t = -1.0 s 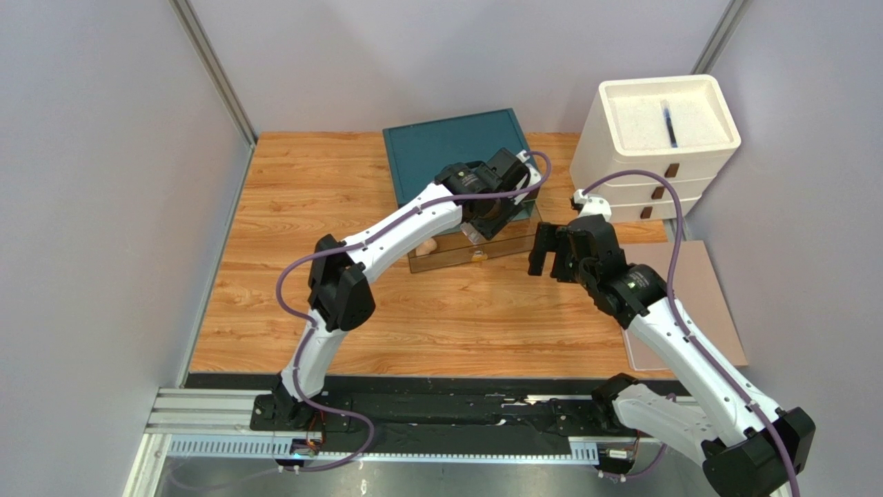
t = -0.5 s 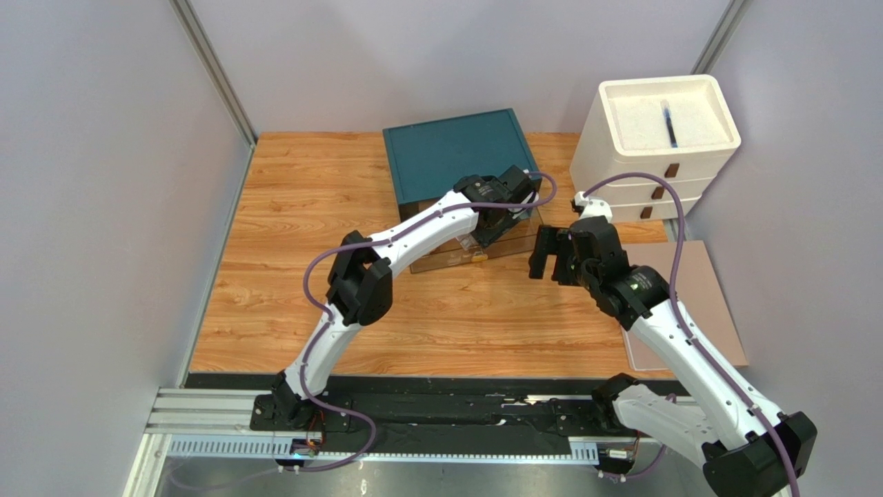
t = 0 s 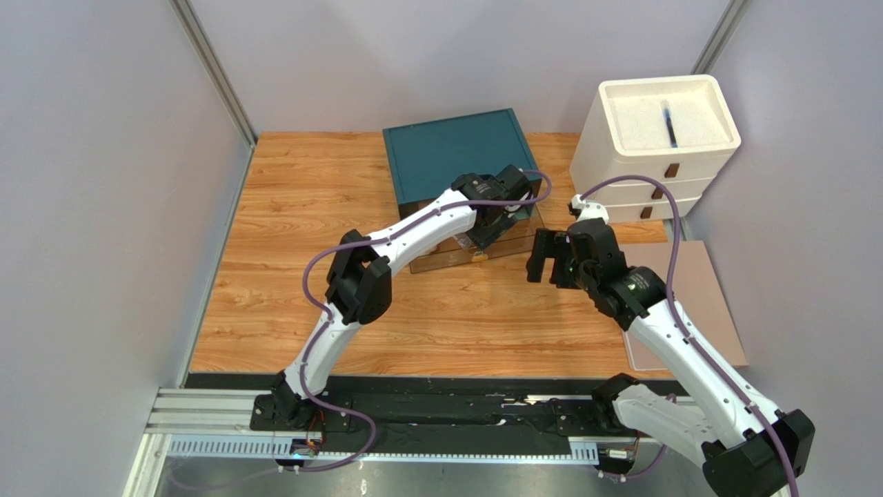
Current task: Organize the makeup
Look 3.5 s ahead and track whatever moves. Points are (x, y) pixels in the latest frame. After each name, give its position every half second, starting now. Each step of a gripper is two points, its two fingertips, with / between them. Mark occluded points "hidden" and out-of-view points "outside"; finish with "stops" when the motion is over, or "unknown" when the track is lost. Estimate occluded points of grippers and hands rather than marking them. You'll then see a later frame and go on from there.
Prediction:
clear drawer with gold knob: (470, 242) (470, 242) (470, 242) (469, 232) (466, 213) stops
robot's left gripper: (460, 224)/(476, 241) (447, 216)/(458, 226) (397, 152)/(397, 152) (426, 175)/(426, 175) (429, 180)/(429, 180) (428, 183)/(428, 183) (416, 170)/(428, 168) (378, 212)/(412, 211)
robot's right gripper: (529, 266)/(571, 269) (520, 268)/(558, 272) (516, 275)/(516, 275) (496, 259)/(496, 259) (483, 223)/(483, 223) (480, 218)/(480, 218) (497, 209)/(497, 210) (527, 231)/(562, 249)

